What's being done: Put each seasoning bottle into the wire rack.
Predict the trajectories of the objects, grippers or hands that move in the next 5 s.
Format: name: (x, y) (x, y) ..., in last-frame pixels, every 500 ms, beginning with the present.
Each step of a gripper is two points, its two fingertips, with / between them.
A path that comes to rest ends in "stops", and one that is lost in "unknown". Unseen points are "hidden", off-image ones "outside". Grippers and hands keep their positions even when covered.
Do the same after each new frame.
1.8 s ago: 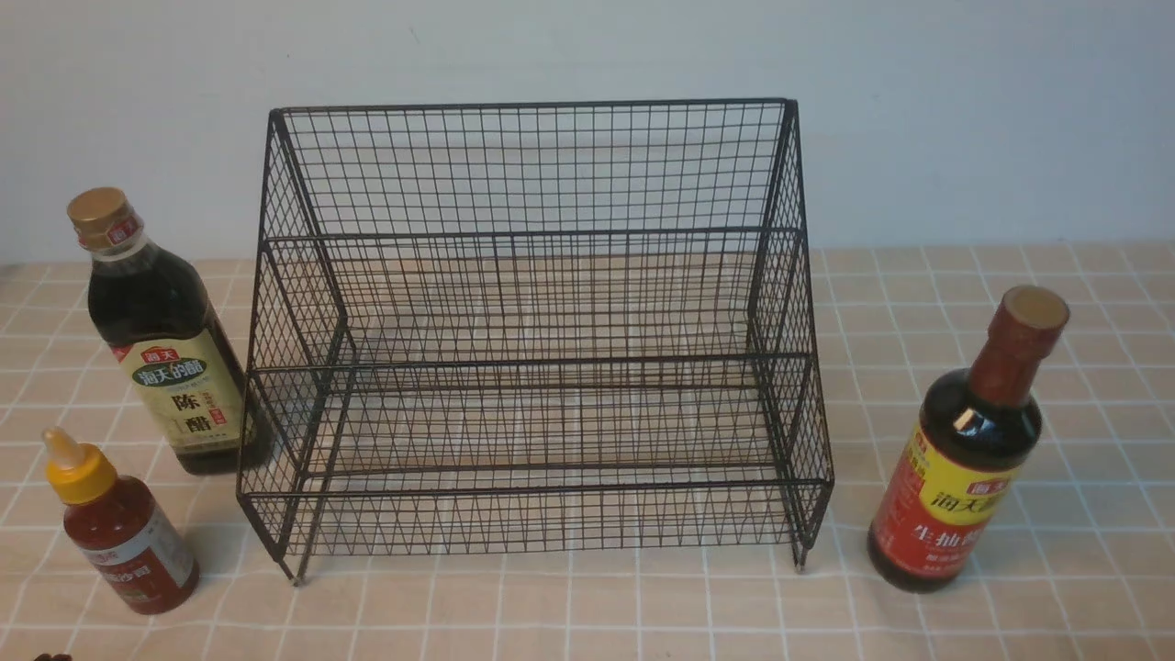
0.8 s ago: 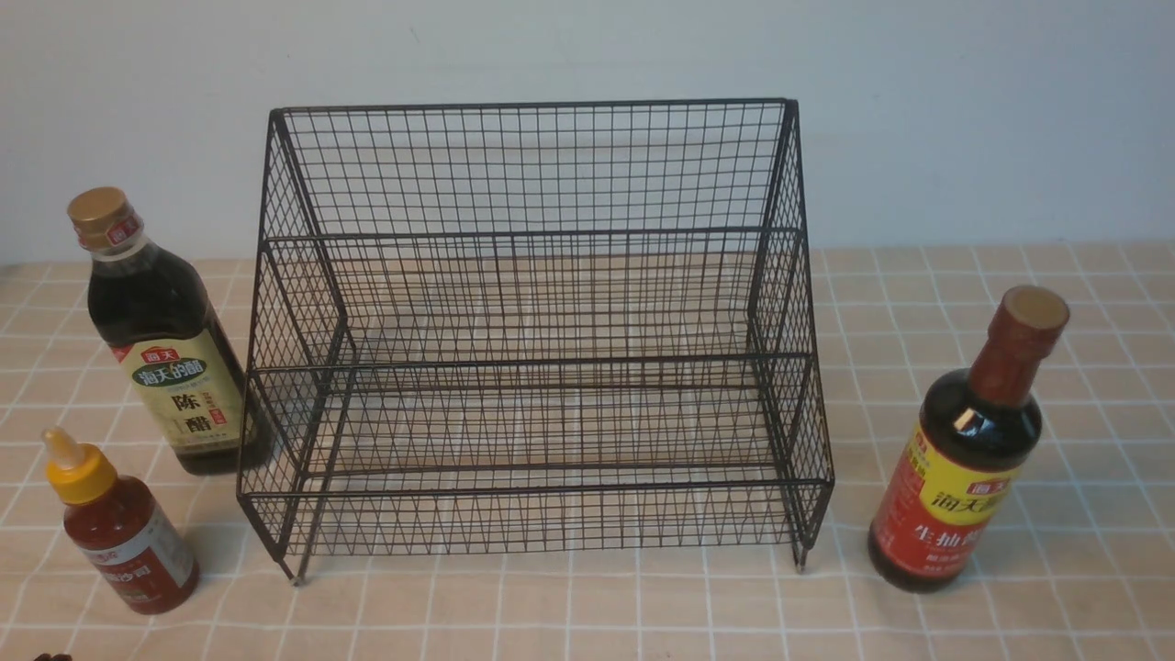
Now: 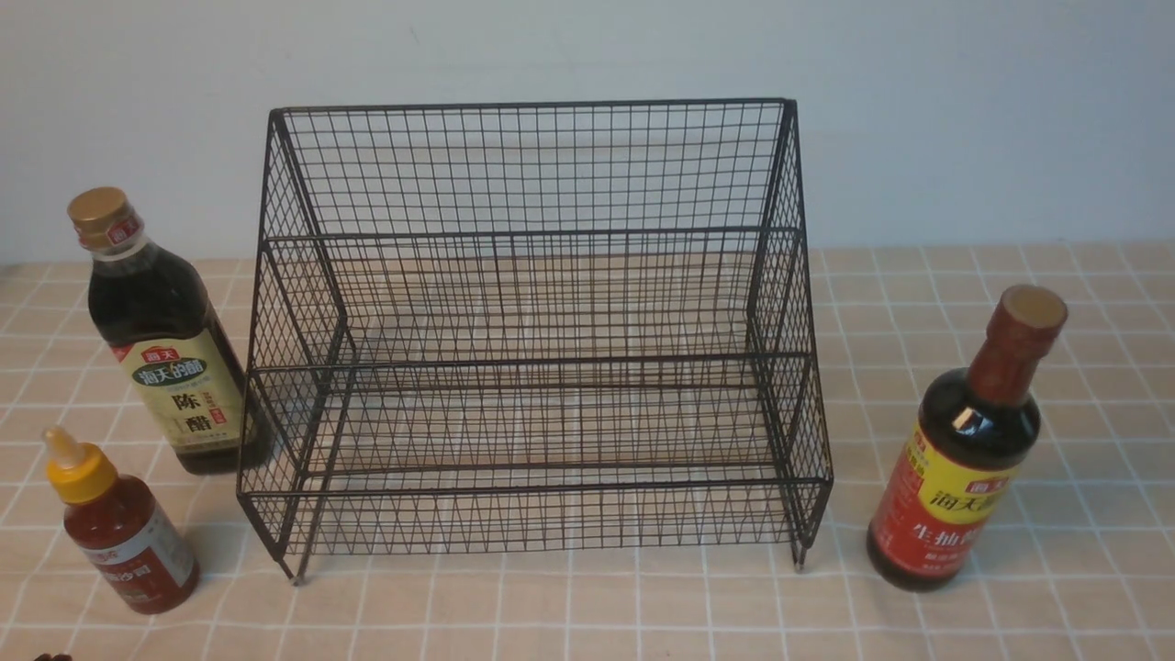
soy sauce bottle with red and yellow label: (964, 454) (964, 454) (964, 454) (964, 454) (964, 454) (968, 454) (994, 329) (944, 245) (873, 197) (800, 143) (755, 196)
robot's right gripper: outside outside (993, 271)/(1095, 256) (942, 325)/(1035, 314) (958, 352)/(1046, 344) (986, 349)/(1037, 342) (1024, 237)/(1078, 228) outside outside outside (755, 3)/outside

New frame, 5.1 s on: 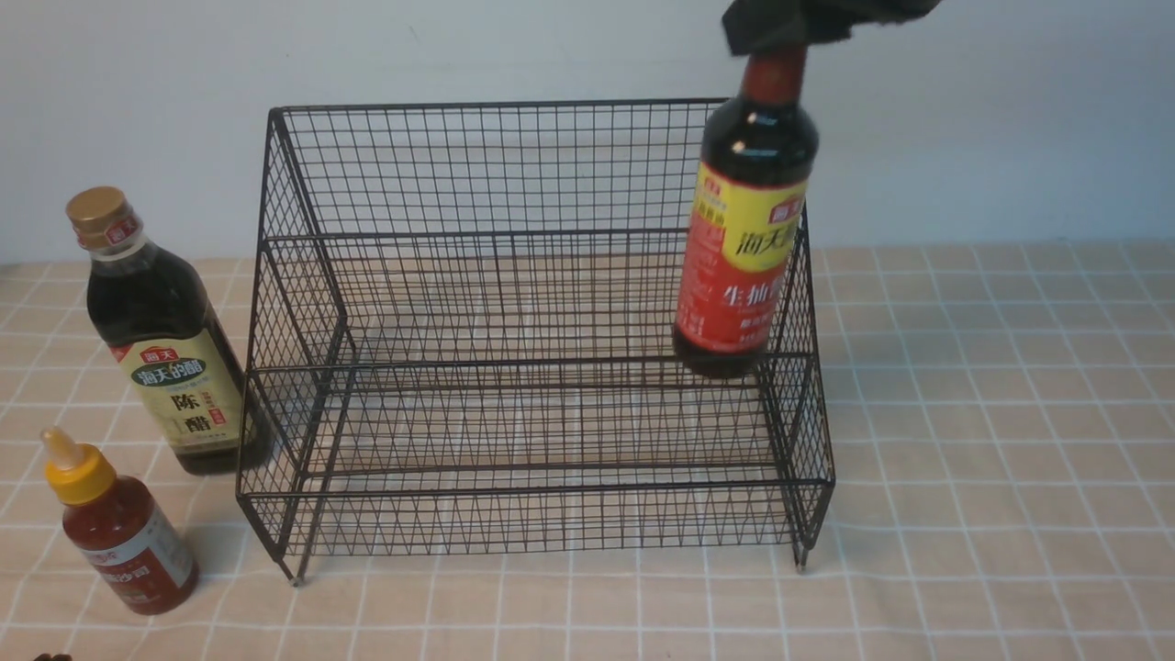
soy sauce bottle with red and yellow label: (747, 213) (718, 312) stops
robot's left gripper: outside outside outside outside outside outside outside outside outside (24, 614)/(24, 614) (27, 481)/(27, 481)
robot's right gripper: (734, 30)/(775, 20) (695, 173)/(734, 158) (703, 161)/(773, 135) outside outside outside outside outside stops

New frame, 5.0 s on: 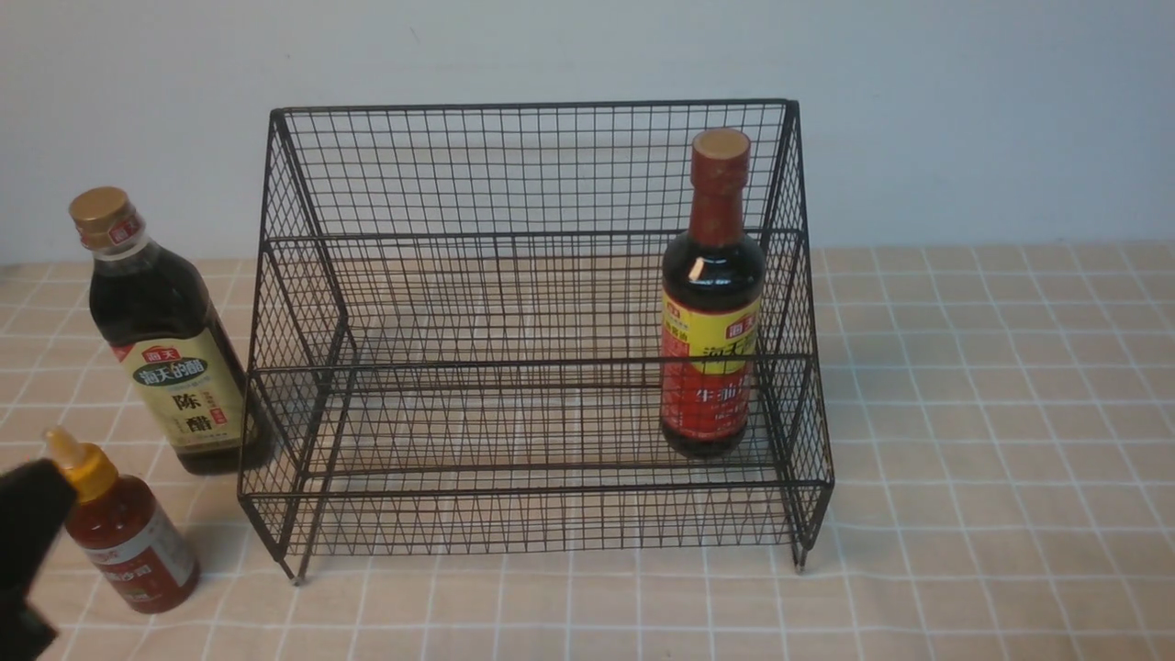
ketchup bottle with yellow cap: (123, 531) (123, 531) (123, 531) (123, 531) (123, 531) (123, 531) (123, 531) (107, 535) (81, 470) (135, 358) (252, 397)
robot's left gripper: (27, 481)/(27, 481) (69, 478)/(69, 478) (11, 449)/(40, 450) outside/(85, 400) (12, 449)/(114, 436) (32, 473)/(129, 464) (58, 471)/(110, 465) (39, 485)/(94, 478) outside/(41, 391) (18, 246)/(77, 226) (188, 318)/(242, 306)

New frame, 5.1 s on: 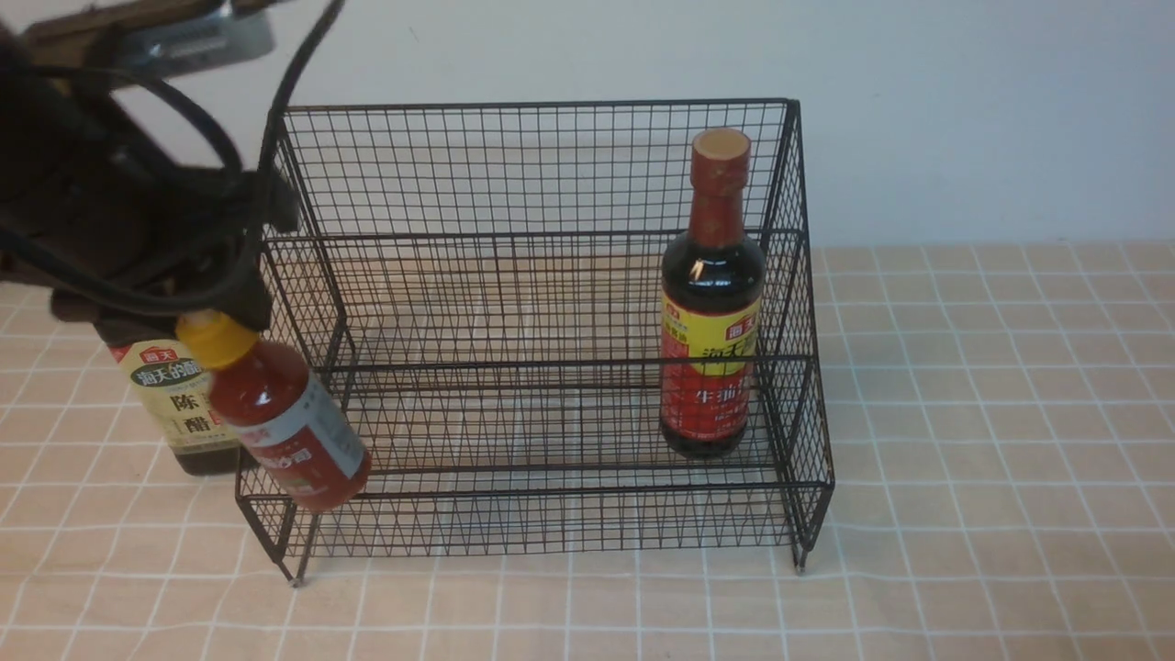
ketchup bottle with yellow cap: (277, 413) (321, 387) (314, 364) (315, 372) (322, 386) (339, 412) (355, 437) (365, 452) stops
robot's left gripper: (212, 325)/(266, 315) (302, 282)/(352, 277) (279, 252)/(331, 247) (271, 252)/(322, 248) (307, 287)/(356, 285) (332, 354)/(379, 355) (344, 368)/(391, 369) (329, 263)/(418, 264) outside (18, 144)/(79, 134) (56, 230)/(153, 221)

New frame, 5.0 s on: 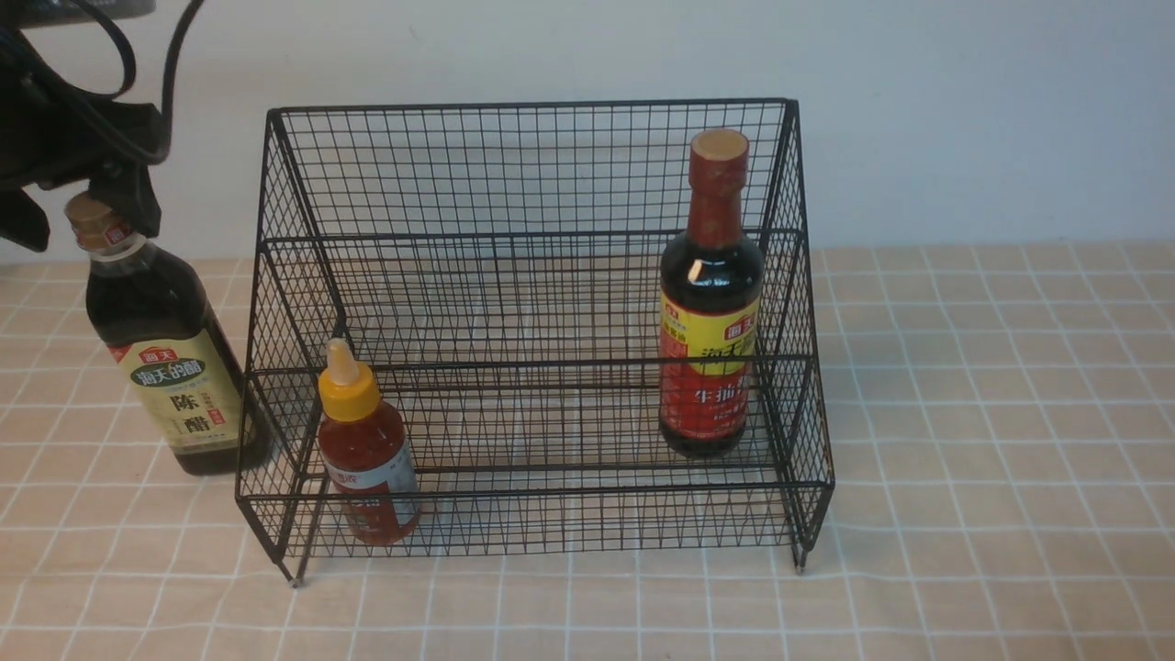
dark vinegar bottle with cream label: (171, 343) (148, 327) (112, 258) (85, 78) (150, 66) (204, 83) (263, 112) (323, 141) (329, 219) (360, 244) (370, 273)
robot's left gripper: (56, 230)/(153, 221) (93, 245)/(148, 240) (12, 138)/(76, 134) outside outside outside outside outside (278, 70)/(336, 65) (312, 104)/(368, 96) (326, 170)/(381, 171)

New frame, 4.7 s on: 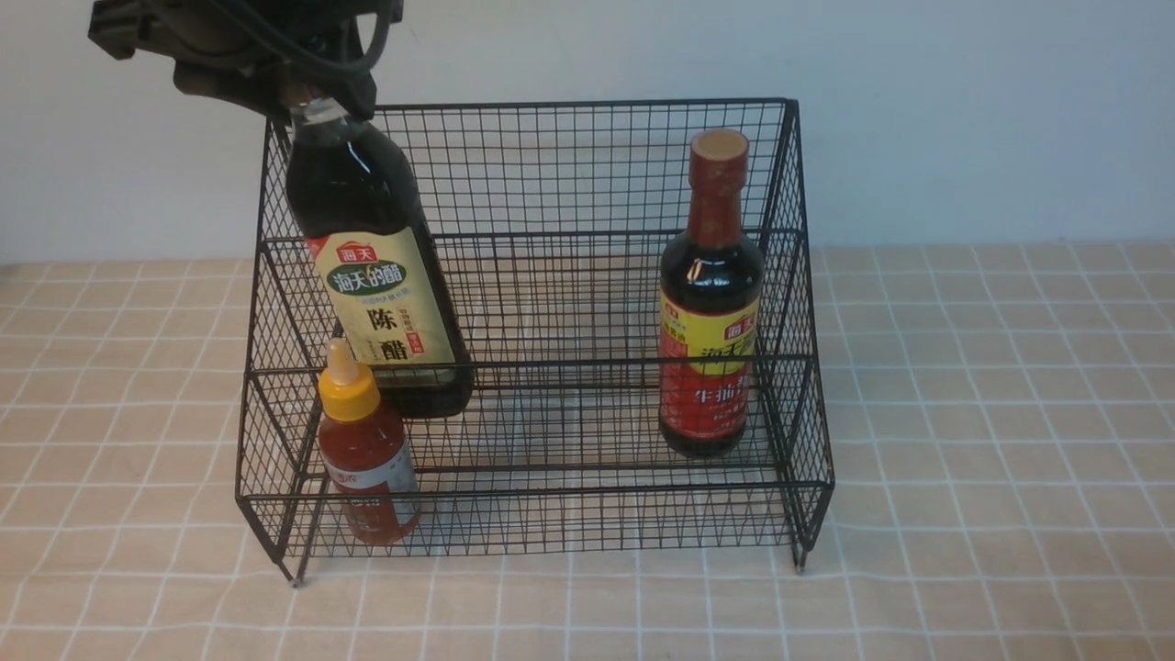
dark vinegar bottle with cream label: (373, 248) (369, 285) (377, 307) (395, 315) (404, 317) (408, 317) stops
robot's left gripper: (316, 106)/(372, 99) (325, 173)/(380, 174) (322, 166)/(390, 167) (311, 149)/(395, 150) outside outside outside outside outside stops

